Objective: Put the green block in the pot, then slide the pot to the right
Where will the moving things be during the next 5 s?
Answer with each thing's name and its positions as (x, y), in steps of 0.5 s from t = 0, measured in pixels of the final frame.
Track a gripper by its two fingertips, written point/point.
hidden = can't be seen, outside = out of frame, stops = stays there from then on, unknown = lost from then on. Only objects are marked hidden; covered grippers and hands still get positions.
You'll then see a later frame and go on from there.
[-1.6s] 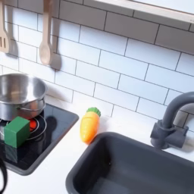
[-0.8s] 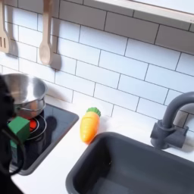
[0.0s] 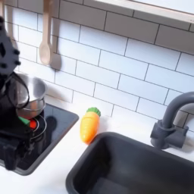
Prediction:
green block: (17, 132) (17, 132) (17, 132) (17, 132) (17, 132) (17, 132) (17, 132) (17, 132) (18, 133) (18, 133) (18, 124)
black robot gripper: (0, 155)/(11, 169) (0, 137)/(17, 152) (0, 119)/(24, 134) (0, 115)/(27, 129) (0, 121)/(27, 133) (1, 127)/(29, 139) (1, 131)/(30, 144) (2, 132)/(32, 144) (7, 133)/(31, 143) (9, 134)/(30, 142) (8, 125)/(30, 134)

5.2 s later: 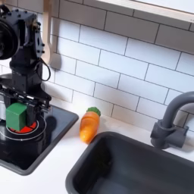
green block: (18, 115) (17, 91) (16, 78) (12, 79) (8, 80) (7, 82) (7, 94) (7, 99) (7, 99) (11, 104) (16, 109)
steel pot: (17, 97) (17, 97) (17, 97) (17, 97) (17, 97) (17, 97) (17, 97) (17, 97) (17, 97) (20, 101) (26, 107)
black robot gripper: (9, 116)/(30, 125) (8, 93)/(30, 101) (7, 79)/(28, 87) (3, 79)/(25, 87) (0, 79)/(21, 87) (0, 81)/(20, 89) (1, 79)/(25, 89) (2, 79)/(27, 89) (1, 88)/(25, 98) (5, 97)/(29, 107) (15, 104)/(38, 114)

